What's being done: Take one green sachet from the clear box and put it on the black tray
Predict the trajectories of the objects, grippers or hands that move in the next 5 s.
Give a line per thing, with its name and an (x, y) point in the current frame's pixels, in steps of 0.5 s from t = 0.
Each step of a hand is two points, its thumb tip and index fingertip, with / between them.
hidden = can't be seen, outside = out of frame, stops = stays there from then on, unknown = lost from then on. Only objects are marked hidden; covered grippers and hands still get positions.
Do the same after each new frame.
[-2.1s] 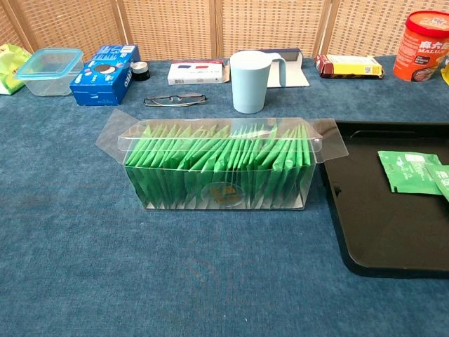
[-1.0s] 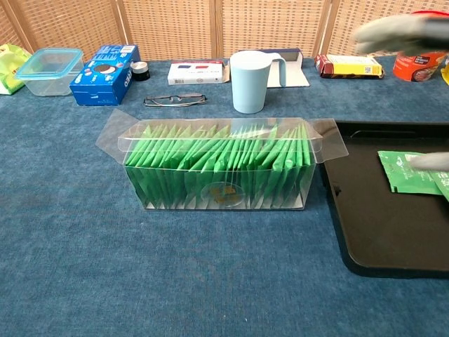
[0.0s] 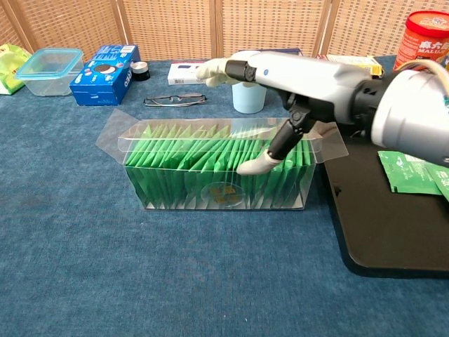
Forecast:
clear plastic box with hinged lid: (222, 163) (222, 161) (221, 152) (221, 148) (221, 143) (221, 142) (222, 140) (222, 138) (229, 134) stops
green sachet: (209, 164) (209, 162) (209, 159) (210, 163) (210, 163) (210, 161) (210, 162) (211, 159) (220, 154) stops
five-fingered robot hand: (238, 170)/(196, 74) (228, 148)/(196, 57) (236, 115)/(211, 23) (242, 96)/(222, 27) (246, 74)/(239, 62) (248, 71)/(250, 67) (248, 67)/(249, 64) (249, 69)/(239, 62) (253, 58)/(240, 26) (255, 60)/(257, 58) (257, 61)/(258, 58)

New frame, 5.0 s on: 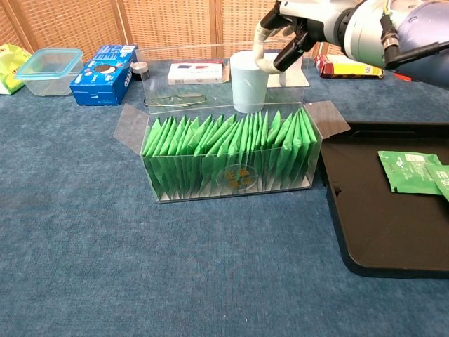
clear plastic box with hinged lid: (230, 133) (230, 134) (232, 131) (234, 121) (234, 125) stops
green sachet: (222, 152) (220, 155) (221, 155) (226, 145) (225, 141) stops
five-fingered robot hand: (257, 61)/(258, 58) (256, 54)/(260, 64) (258, 38)/(264, 52) (263, 28)/(267, 18) (267, 44)/(268, 18) (253, 79)/(239, 56) (249, 109)/(237, 82) (245, 120)/(230, 93) (234, 129)/(217, 101) (221, 133)/(204, 107) (211, 137)/(195, 111)

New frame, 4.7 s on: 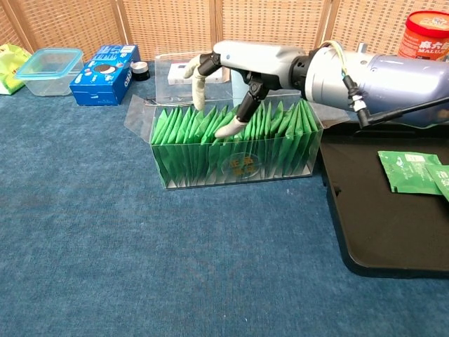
green sachet: (225, 141) (223, 141) (223, 142) (223, 142) (221, 143) (220, 137) (220, 131) (221, 128) (249, 93) (313, 59) (400, 65)
five-fingered robot hand: (216, 135)/(199, 109) (208, 138)/(192, 113) (213, 139)/(198, 117) (228, 135)/(211, 113) (225, 133)/(208, 112) (215, 118)/(203, 106) (215, 104)/(208, 101) (216, 99)/(213, 96) (251, 67)/(247, 63) (324, 34)/(320, 28) (417, 38)/(414, 33)

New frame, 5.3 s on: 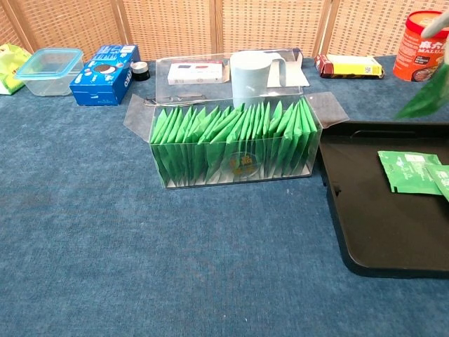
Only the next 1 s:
green sachet: (434, 92) (396, 164) (396, 164)
robot's right hand: (448, 42) outside outside

